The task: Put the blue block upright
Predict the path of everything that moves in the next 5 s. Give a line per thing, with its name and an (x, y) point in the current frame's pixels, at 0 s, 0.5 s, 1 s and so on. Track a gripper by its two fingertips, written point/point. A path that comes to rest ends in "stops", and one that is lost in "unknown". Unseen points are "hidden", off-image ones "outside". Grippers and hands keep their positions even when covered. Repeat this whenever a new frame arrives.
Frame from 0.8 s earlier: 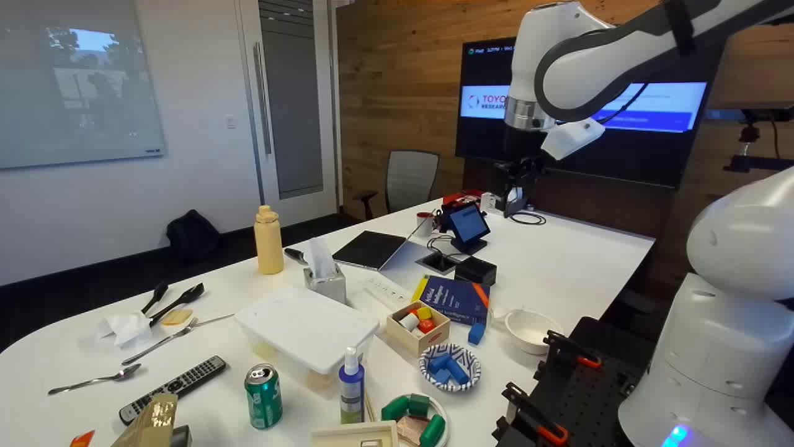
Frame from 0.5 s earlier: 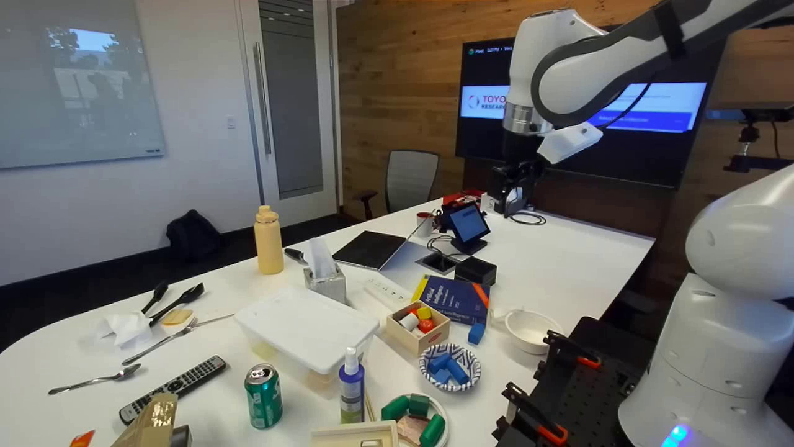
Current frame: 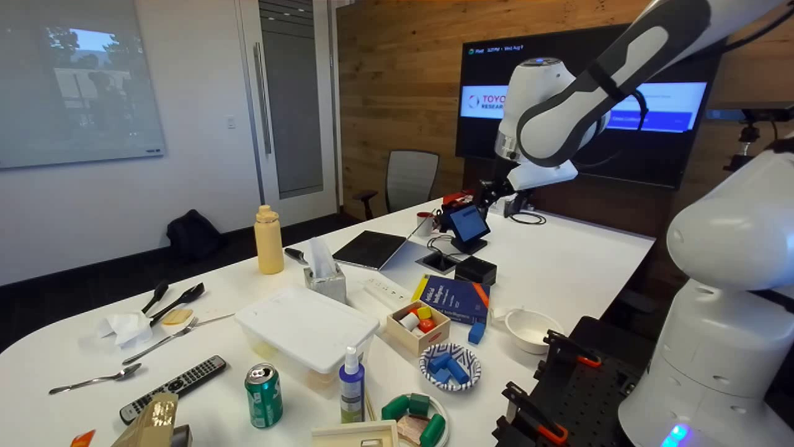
gripper: (513, 210)/(483, 217) (516, 253)/(484, 256) (515, 288)/(483, 285) (497, 318)/(467, 312) (496, 331)/(467, 324) (484, 335)/(469, 330) (481, 334)/(471, 330) (472, 340)/(462, 334) (480, 333)/(470, 327) (483, 339)/(472, 334) (476, 347)/(465, 343)

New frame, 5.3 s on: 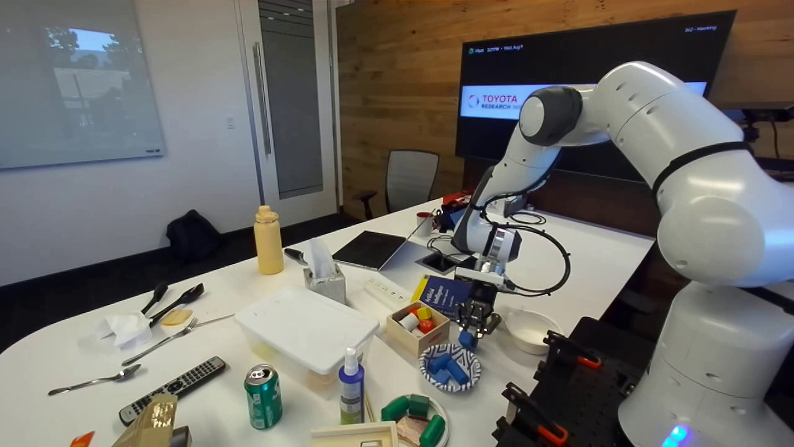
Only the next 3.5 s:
gripper: (474, 347)/(464, 343) (478, 342)/(468, 339) (475, 346)/(464, 342) (472, 347)/(461, 343) (473, 346)/(462, 342) (479, 347)/(459, 339) (482, 343)/(454, 332) (485, 314)/(454, 310)

